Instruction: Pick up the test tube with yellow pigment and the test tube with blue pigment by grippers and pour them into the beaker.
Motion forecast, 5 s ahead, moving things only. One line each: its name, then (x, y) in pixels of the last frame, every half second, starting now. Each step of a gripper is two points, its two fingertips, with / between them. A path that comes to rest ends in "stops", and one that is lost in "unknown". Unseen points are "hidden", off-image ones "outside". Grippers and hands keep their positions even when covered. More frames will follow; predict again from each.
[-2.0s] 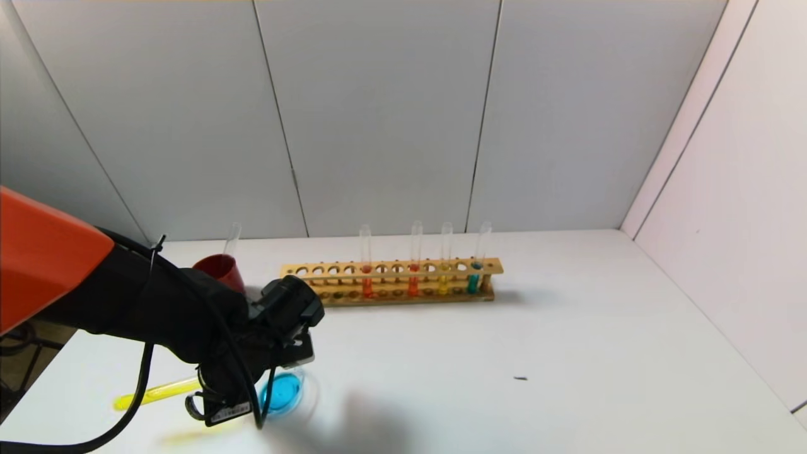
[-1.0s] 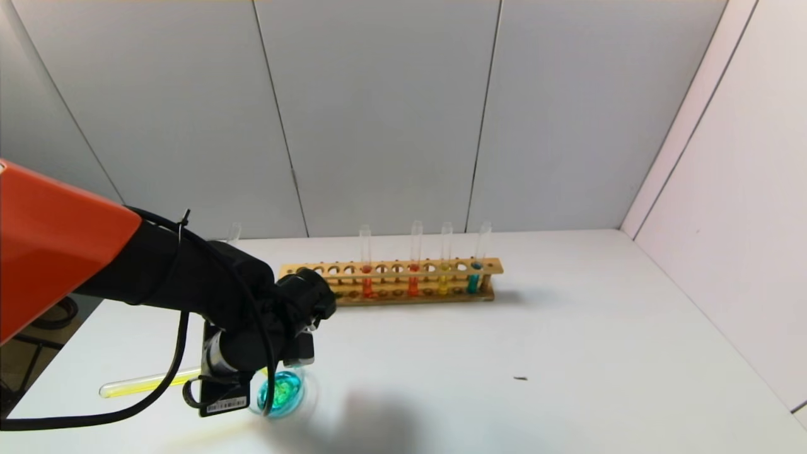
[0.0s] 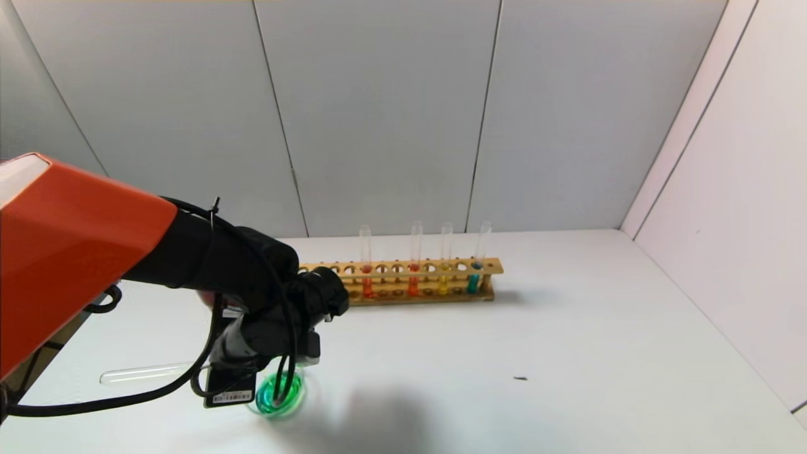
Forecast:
test tube with yellow pigment: (190, 368) (187, 366) (183, 367) (182, 368) (182, 370) (191, 374) (212, 366) (236, 332) (253, 290) (207, 221) (179, 202)
robot's left gripper: (221, 362)/(220, 374) (216, 363)/(214, 375) (217, 366)/(214, 378) (215, 370)/(212, 382) (216, 371)/(213, 383) (217, 370)/(213, 383) (258, 378)/(260, 389) (272, 340)/(279, 348) (257, 280)/(266, 285) (207, 210)/(218, 212) (180, 196)/(192, 197)

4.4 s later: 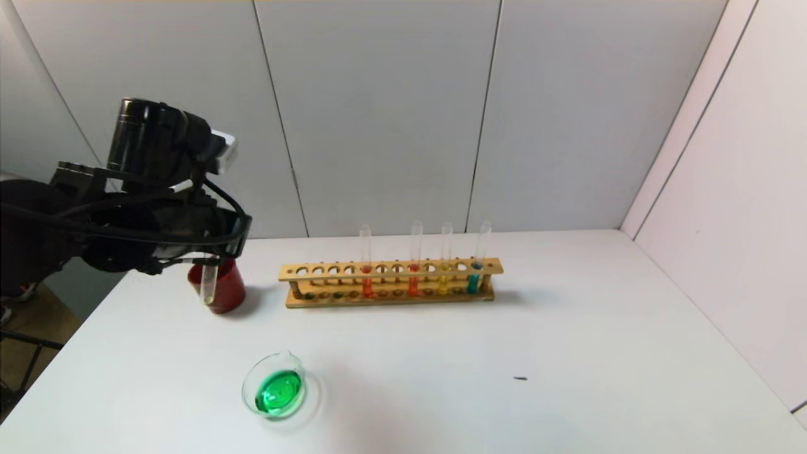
test tube with yellow pigment: (213, 224) (185, 206) (180, 207) (194, 217) (201, 237) (207, 253) (213, 261) stops
robot's left gripper: (217, 221)/(229, 224) (182, 197)/(193, 198) (182, 203)/(192, 203) (197, 213)/(206, 213) (201, 232)/(210, 232) (204, 245)/(215, 244) (177, 231)/(227, 228) (137, 210)/(209, 208) outside/(93, 223) outside outside

